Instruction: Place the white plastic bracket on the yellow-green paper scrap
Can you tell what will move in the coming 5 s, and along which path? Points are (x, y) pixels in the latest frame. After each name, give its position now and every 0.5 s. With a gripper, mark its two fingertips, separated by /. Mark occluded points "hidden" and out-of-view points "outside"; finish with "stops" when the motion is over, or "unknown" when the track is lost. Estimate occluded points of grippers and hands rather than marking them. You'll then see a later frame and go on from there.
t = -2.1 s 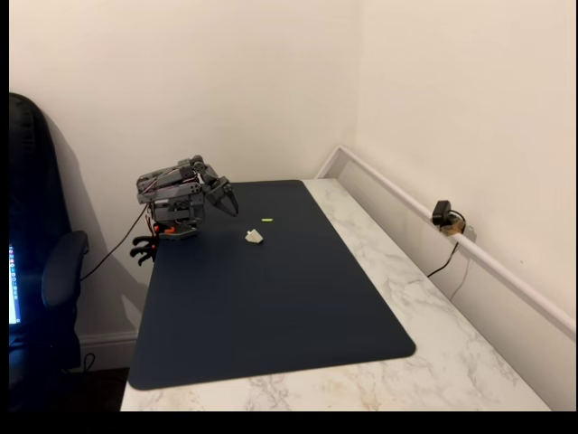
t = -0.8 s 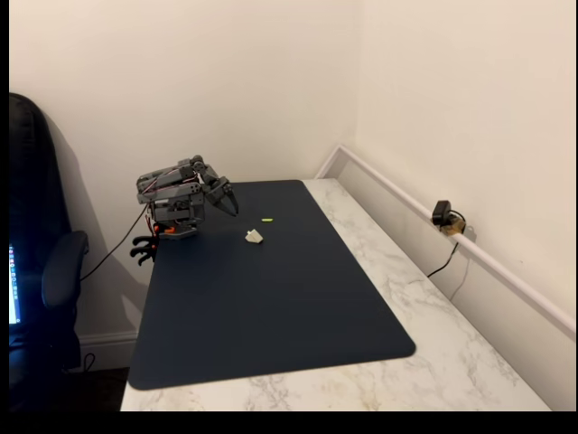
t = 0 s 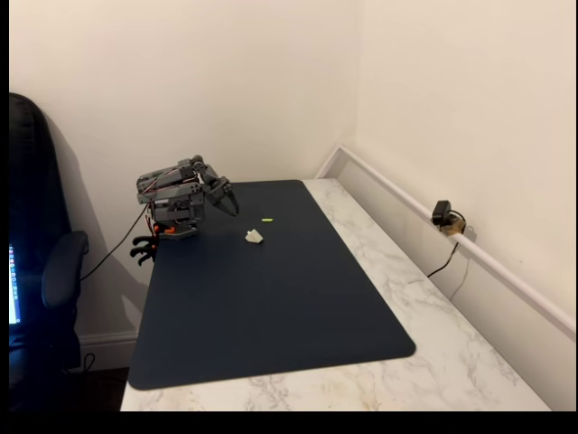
grey robot gripper: (236, 216)/(238, 214) (241, 197)/(244, 194) (256, 181)/(258, 178) (257, 178)/(261, 176) (254, 187)/(260, 184) (239, 205)/(255, 201) (241, 225)/(263, 219) (243, 235)/(266, 229) (246, 242)/(268, 237) (249, 242)/(259, 240) (247, 235)/(256, 233)

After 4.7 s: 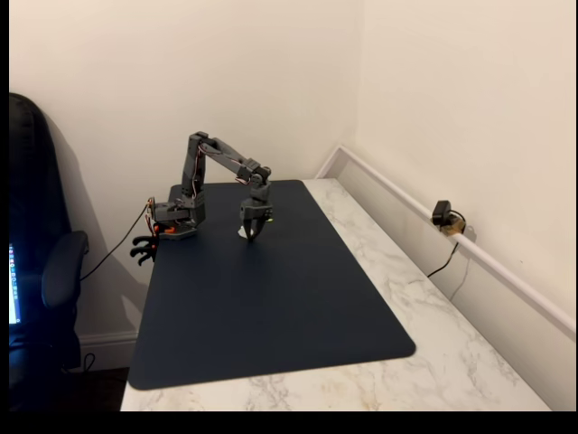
white plastic bracket: (247, 232) (247, 232) (247, 232) (249, 232) (253, 224) (259, 212) (264, 203) (266, 209) (266, 215) stops
grey robot gripper: (249, 241)/(253, 240) (245, 231)/(258, 228) (240, 234)/(256, 232) (243, 237)/(255, 235) (247, 230)/(259, 227) (252, 218)/(265, 215) (261, 209)/(271, 206) (264, 214)/(274, 211) (264, 219)/(276, 215) (264, 210)/(281, 205) (264, 208)/(277, 202)

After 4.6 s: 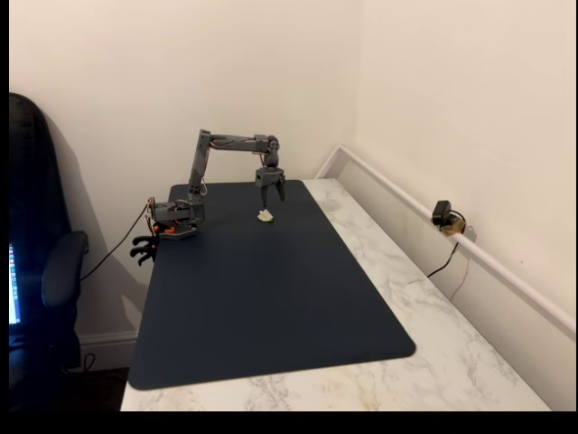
grey robot gripper: (265, 208)/(283, 202) (263, 208)/(275, 203) (262, 207)/(267, 204) (259, 209)/(261, 206) (253, 213)/(255, 211) (248, 216)/(250, 214) stops

